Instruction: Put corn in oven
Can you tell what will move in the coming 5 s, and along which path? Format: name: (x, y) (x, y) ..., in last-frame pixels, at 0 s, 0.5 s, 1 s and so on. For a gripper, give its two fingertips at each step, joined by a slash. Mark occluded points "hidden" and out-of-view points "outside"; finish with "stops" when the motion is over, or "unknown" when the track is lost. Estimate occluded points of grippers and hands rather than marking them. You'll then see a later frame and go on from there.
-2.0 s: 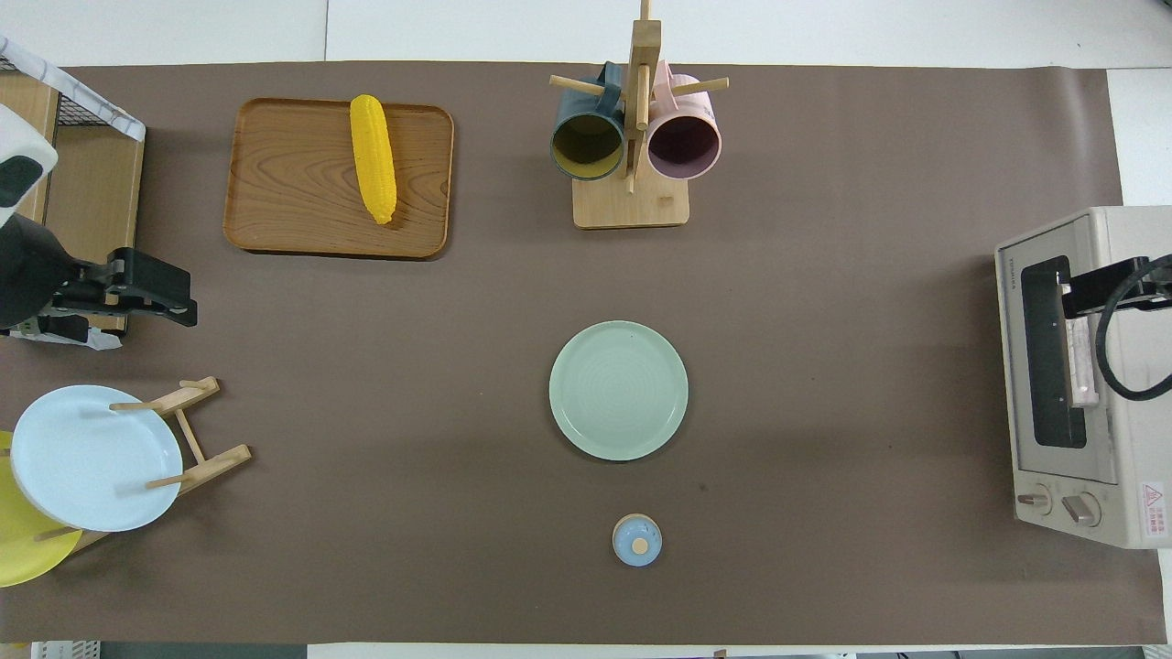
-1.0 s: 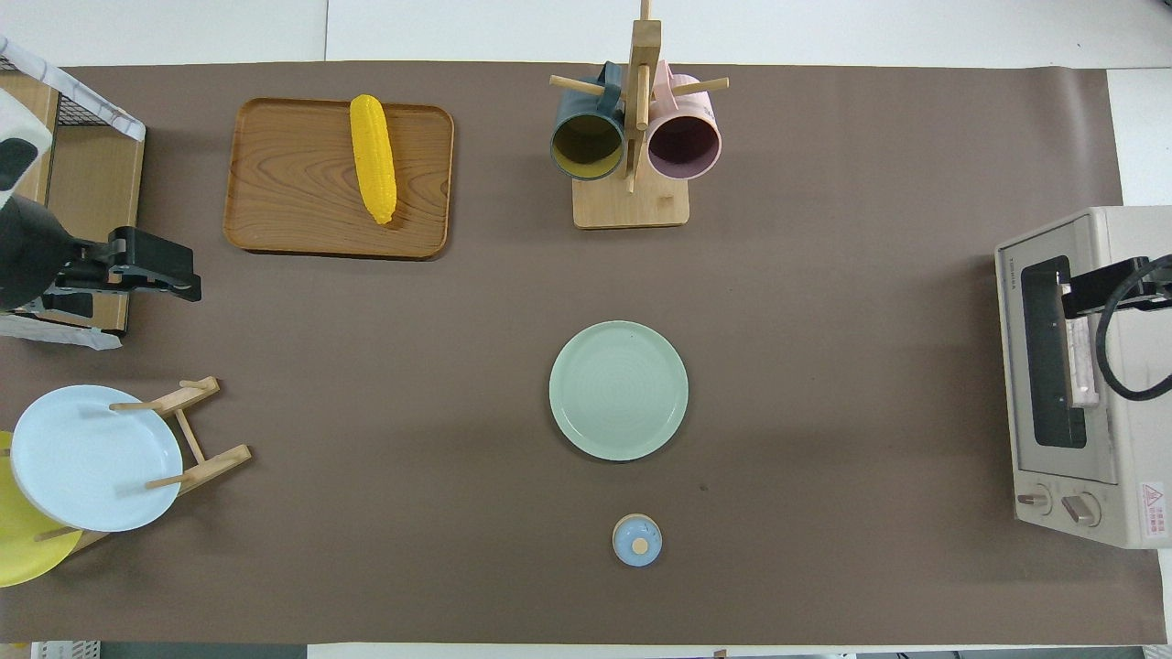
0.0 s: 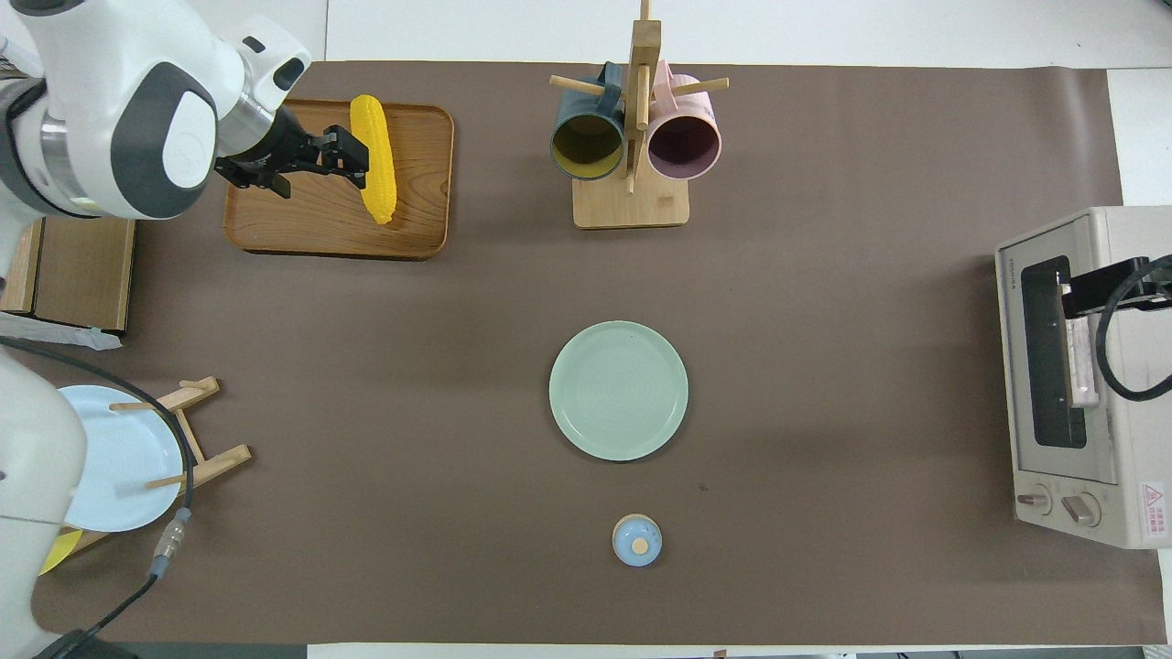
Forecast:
yellow corn cob: (374, 157) (374, 157) (374, 157) (374, 157) (374, 157) (372, 157) (370, 157) (370, 161) (394, 247) (537, 378) (598, 412)
robot's left gripper: (354, 174)/(283, 184) (386, 160)/(321, 168) (374, 148)/(308, 155) (400, 150)/(337, 155) (398, 137)/(336, 142) (398, 136)/(337, 142) (384, 140)/(350, 143) (361, 130)/(323, 140) (457, 274)/(416, 283) (601, 390)/(563, 396) (615, 385)/(578, 384)
robot's right gripper: outside/(1075, 305) outside/(1075, 305) outside/(1075, 305) outside/(1075, 306) outside/(1082, 306) (1157, 307)/(1084, 310) (1100, 321)/(1099, 321) (1066, 327)/(1065, 327) (1071, 320)/(1070, 320) (1078, 329)/(1078, 329) (1085, 339)/(1084, 339)

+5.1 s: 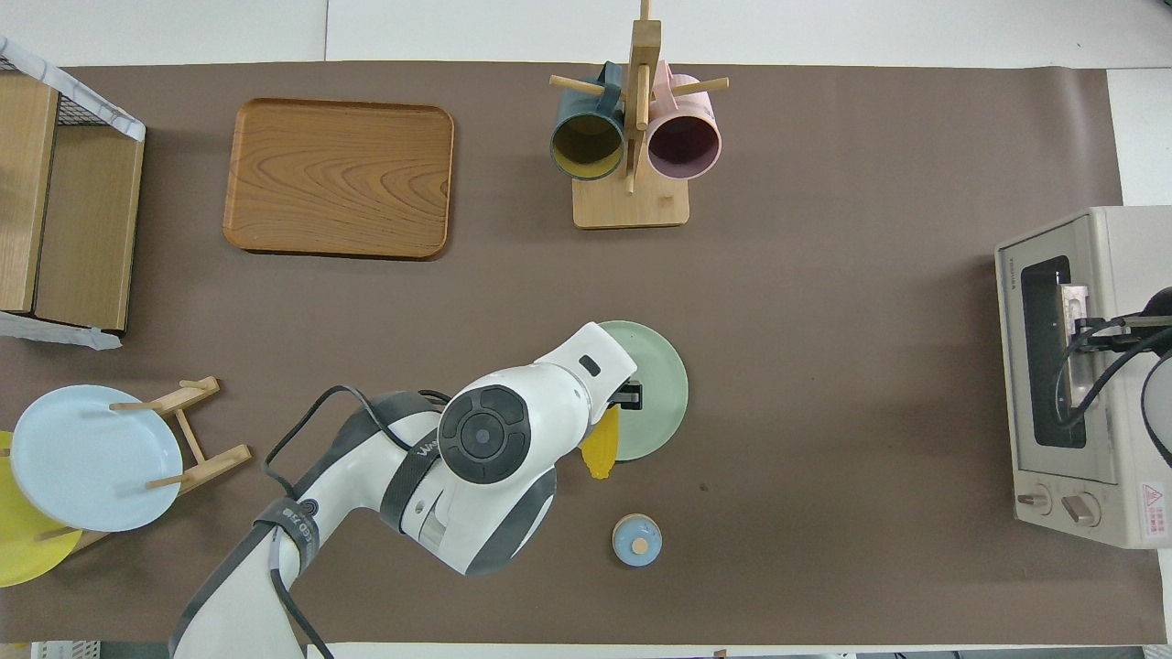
yellow corn cob: (601, 406) (614, 397) stops
oven door with glass window: (1057, 348) (1036, 350) (1000, 351) (961, 356) (950, 359) stops
robot's left gripper: (620, 380)/(583, 379) (633, 371)/(597, 370) (646, 368)/(586, 366) (584, 345)/(514, 351) (407, 261)/(331, 287) (331, 284)/(245, 307) (284, 333)/(192, 351) (258, 328)/(167, 336) (228, 313)/(130, 320) stops
robot's right gripper: (1085, 339)/(1084, 339) (1043, 339)/(1042, 339) (966, 338)/(965, 339) (899, 327)/(899, 327) (870, 326)/(869, 326) (822, 308)/(815, 309) (809, 308)/(754, 320) (719, 308)/(645, 319) (582, 333)/(514, 342) (563, 356)/(510, 364) (568, 382)/(532, 389)

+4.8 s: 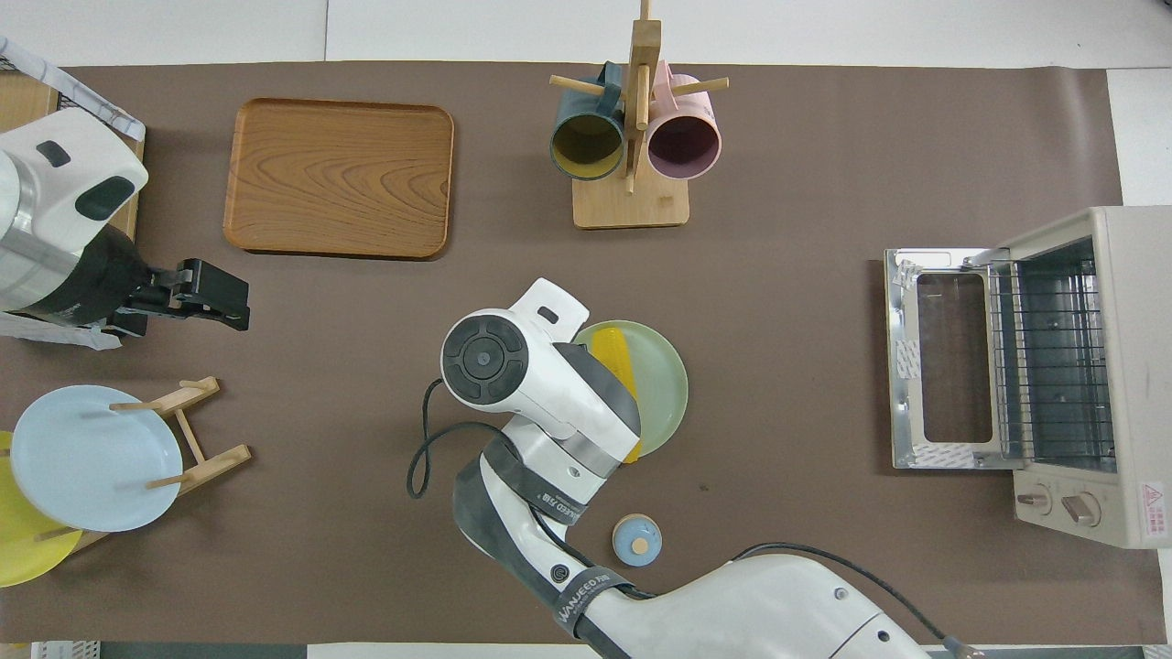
yellow corn cob: (617, 394) (618, 393) (630, 392) (707, 356) (795, 327) (981, 331) (1027, 355) hidden hidden hidden hidden
light green plate: (619, 390) (619, 390) (624, 386) (697, 355) (790, 328) (970, 331) (1014, 355) hidden hidden hidden hidden
robot's right gripper: (567, 373)/(530, 380) (566, 391)/(548, 395) (566, 395)/(564, 396) (620, 362)/(618, 362) (744, 318)/(742, 318) (888, 323)/(886, 323) (933, 348)/(931, 349) (954, 344)/(952, 344) (967, 346)/(965, 346) (995, 345)/(986, 347) (1005, 339)/(962, 346)

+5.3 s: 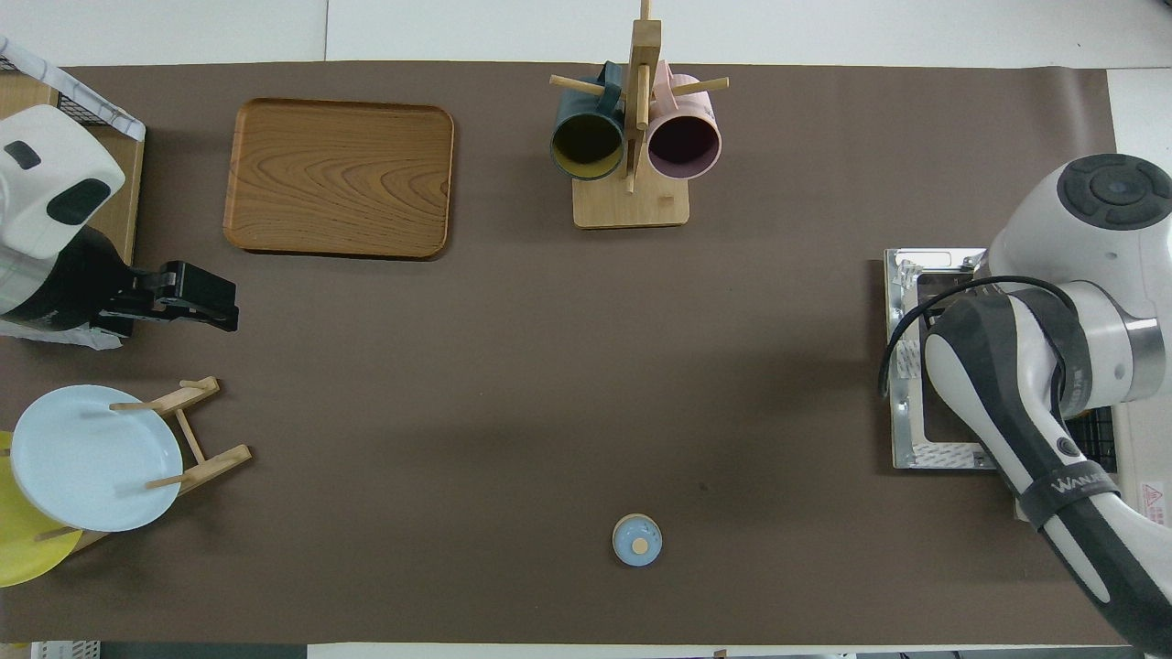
light green plate: hidden (1055, 346) (1055, 346) (1055, 346) (1055, 346) (1061, 345) (1069, 344) hidden hidden (1104, 344) (1104, 344)
oven door with glass window: (950, 359) (950, 359) (950, 359) (950, 359) (950, 359) (954, 358) (981, 355) (1054, 348) stops
robot's right gripper: (989, 329)/(946, 336) (873, 316)/(872, 316) (848, 333)/(848, 333) (859, 343)/(858, 343) (880, 341)/(880, 342) (884, 342)/(884, 342) (927, 335)/(927, 335) (1078, 327)/(1077, 328) (1077, 326)/(1073, 327) (1094, 309)/(1069, 314) (1114, 303)/(1033, 311)

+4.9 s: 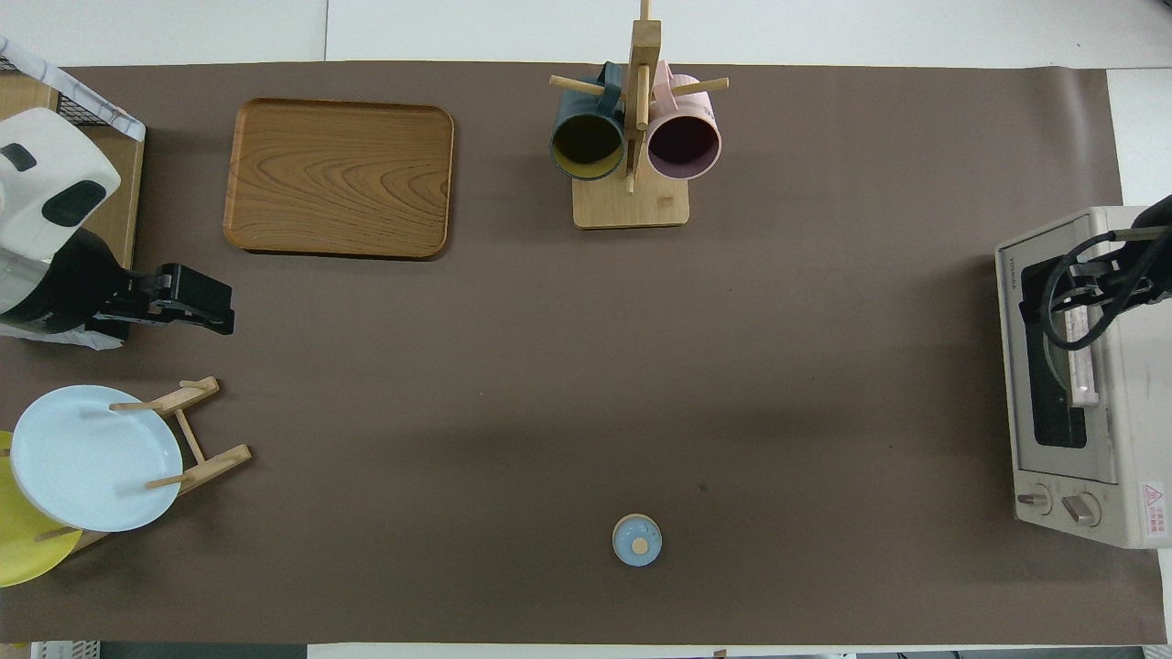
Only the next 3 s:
robot's right gripper: (1102, 304)/(1032, 311) (1105, 295)/(1006, 301) (1121, 289)/(1018, 296) (1115, 283)/(1012, 291) (1107, 282)/(1002, 286) (1117, 293)/(1012, 296) (1135, 301)/(1028, 302)

